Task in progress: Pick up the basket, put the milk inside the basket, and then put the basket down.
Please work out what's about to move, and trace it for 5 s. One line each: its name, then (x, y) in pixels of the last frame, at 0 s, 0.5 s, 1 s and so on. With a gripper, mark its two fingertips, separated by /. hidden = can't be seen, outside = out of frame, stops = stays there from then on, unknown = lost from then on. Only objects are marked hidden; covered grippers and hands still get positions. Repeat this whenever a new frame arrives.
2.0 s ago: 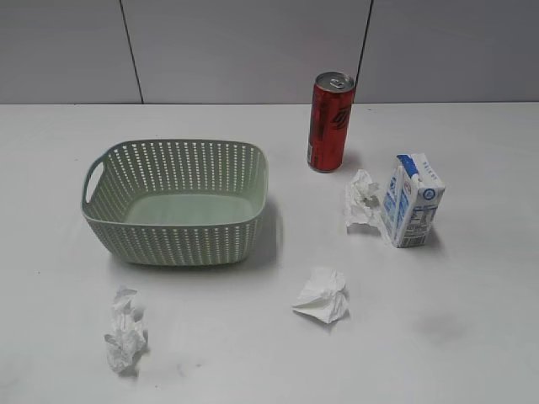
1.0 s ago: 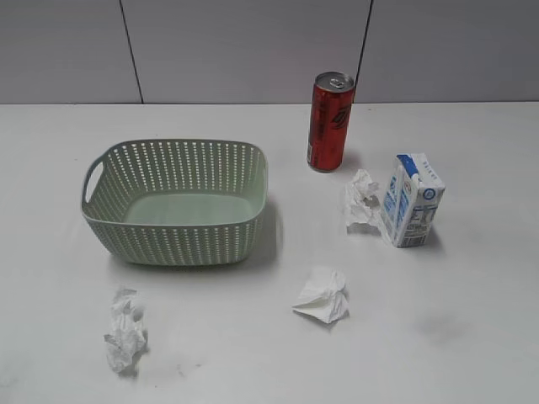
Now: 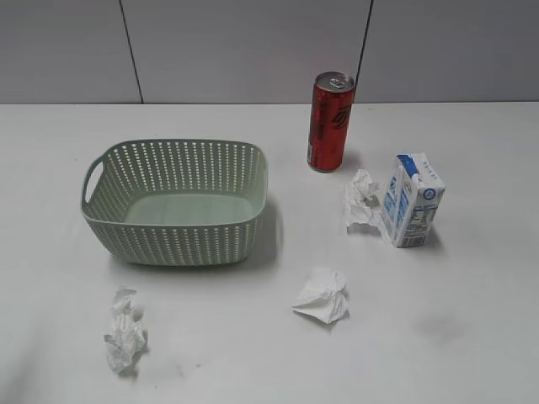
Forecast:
green plastic basket: (176, 201) (176, 201) (176, 201) (173, 193) (166, 175) (161, 160) stops
robot's left gripper: outside outside/(38, 136) (71, 178)/(116, 183) (111, 204)/(114, 204) (103, 187)/(103, 187) (92, 164)/(92, 164) stops
robot's right gripper: outside outside outside outside outside outside outside outside (511, 91)/outside (413, 133)/(461, 133) (392, 193)/(434, 192)

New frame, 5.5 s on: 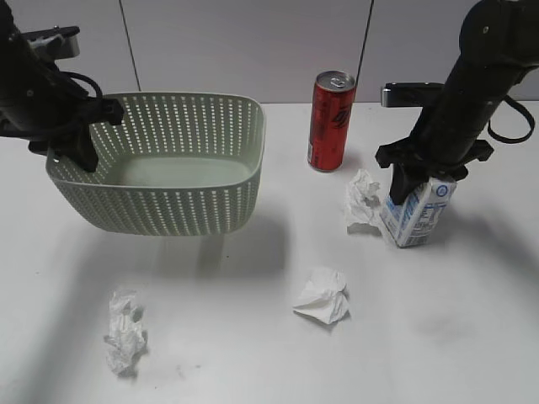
green plastic basket: (159, 164) (159, 164) (159, 164) (158, 168) (156, 173) (156, 173) (158, 172) (160, 172) (160, 172) (161, 172) (166, 175)
blue and white milk carton: (418, 201) (403, 123) (275, 53) (231, 131) (211, 156) (209, 155) (211, 153) (213, 152) (213, 151) (214, 152) (217, 155)
robot's right gripper: (398, 202)/(419, 202) (379, 124)/(401, 119) (239, 49)/(265, 42) (203, 130)/(226, 120) (167, 143)/(210, 127) (220, 52)/(271, 33) (434, 128)/(488, 110) outside outside outside outside

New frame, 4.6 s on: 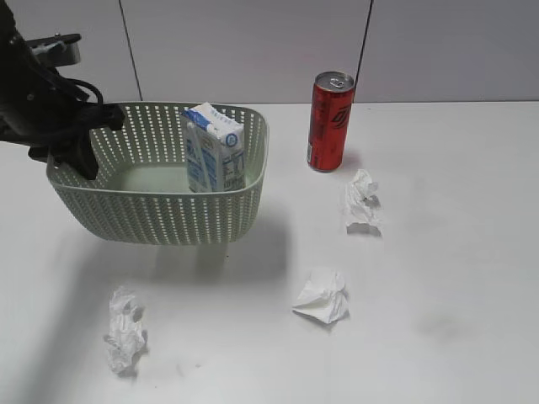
green plastic basket: (161, 173) (167, 176) (173, 180) (180, 186) (189, 199) stops
blue and white milk carton: (214, 152) (218, 156) (222, 160) (226, 166) (232, 182) stops
robot's left gripper: (92, 174)/(92, 174) (91, 175)/(91, 175) (97, 172)/(97, 172) (118, 194)/(118, 194) (119, 206)/(135, 202) (67, 150)/(119, 140) outside outside outside outside outside

